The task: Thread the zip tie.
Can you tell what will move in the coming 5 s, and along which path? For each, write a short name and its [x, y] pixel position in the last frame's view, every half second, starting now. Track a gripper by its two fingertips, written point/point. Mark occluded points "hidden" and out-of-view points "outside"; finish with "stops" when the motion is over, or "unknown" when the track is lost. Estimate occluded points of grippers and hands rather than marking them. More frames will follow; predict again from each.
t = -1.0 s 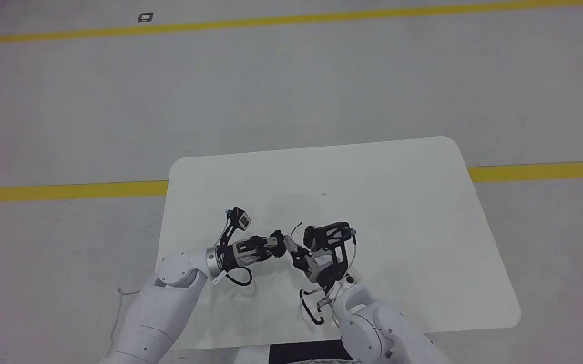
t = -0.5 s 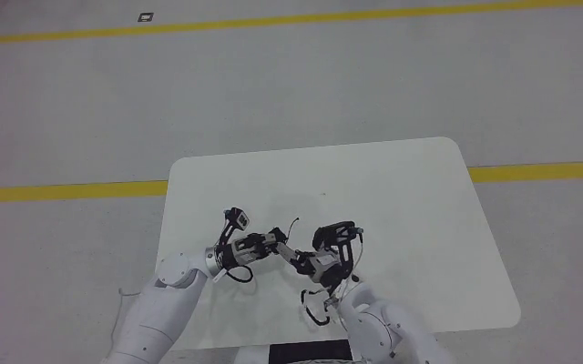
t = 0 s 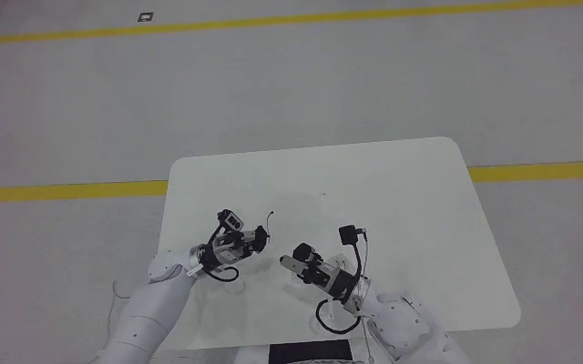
black zip tie: [268, 227] [272, 227] [275, 227] [275, 227] [274, 229] [273, 230] [272, 232] [273, 234] [275, 236] [281, 237] [285, 236]
robot's right gripper: [280, 255]/[294, 247] [281, 250]/[285, 251] [296, 234]/[282, 252] [295, 229]/[272, 255] [294, 227]/[271, 251] [285, 231]/[271, 245] [282, 231]/[271, 242] [279, 232]/[275, 236] [280, 232]/[280, 232] [287, 229]/[287, 230] [291, 228]/[290, 228]

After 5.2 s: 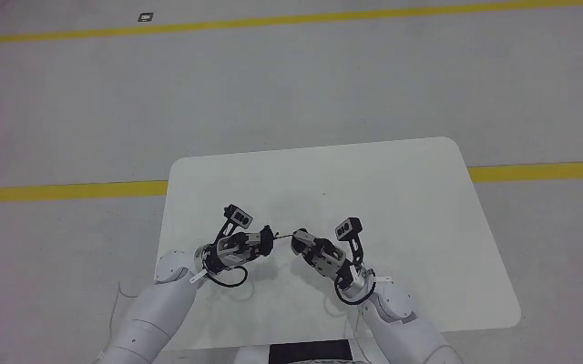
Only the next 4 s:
black zip tie: [287, 236] [289, 235] [290, 234] [292, 234] [292, 235] [292, 237] [292, 239] [287, 233] [277, 217]
robot's left gripper: [271, 230]/[271, 230] [271, 230]/[271, 230] [271, 230]/[271, 230] [271, 230]/[271, 230] [271, 230]/[271, 230] [271, 230]/[271, 230] [271, 230]/[271, 230] [271, 230]/[271, 230] [254, 203]/[254, 203]
robot's right gripper: [291, 228]/[291, 228] [294, 228]/[293, 228] [298, 226]/[298, 226] [304, 224]/[304, 224] [310, 221]/[310, 221] [315, 220]/[315, 220] [326, 213]/[326, 213] [348, 202]/[324, 219] [366, 199]/[348, 213]

